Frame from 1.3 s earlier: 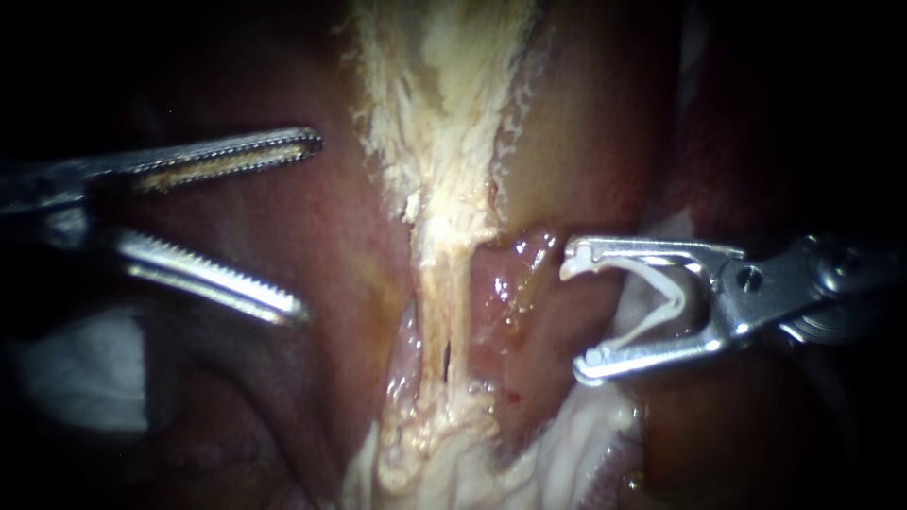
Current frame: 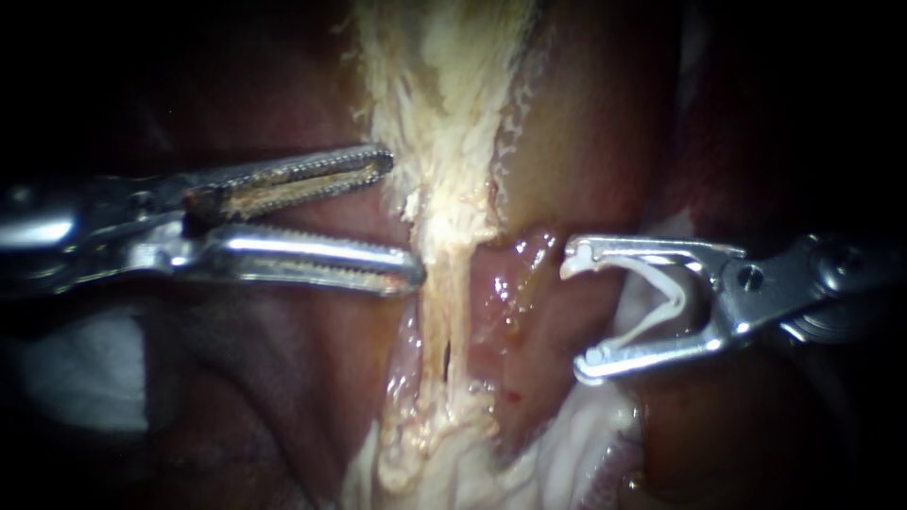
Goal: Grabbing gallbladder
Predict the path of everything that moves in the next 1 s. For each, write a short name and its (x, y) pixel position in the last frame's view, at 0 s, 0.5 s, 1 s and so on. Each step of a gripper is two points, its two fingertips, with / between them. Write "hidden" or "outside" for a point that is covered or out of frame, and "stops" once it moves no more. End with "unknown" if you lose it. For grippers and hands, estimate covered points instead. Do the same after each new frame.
left gripper: (390, 160)/(421, 272) (404, 163)/(439, 254) (448, 184)/(445, 204)

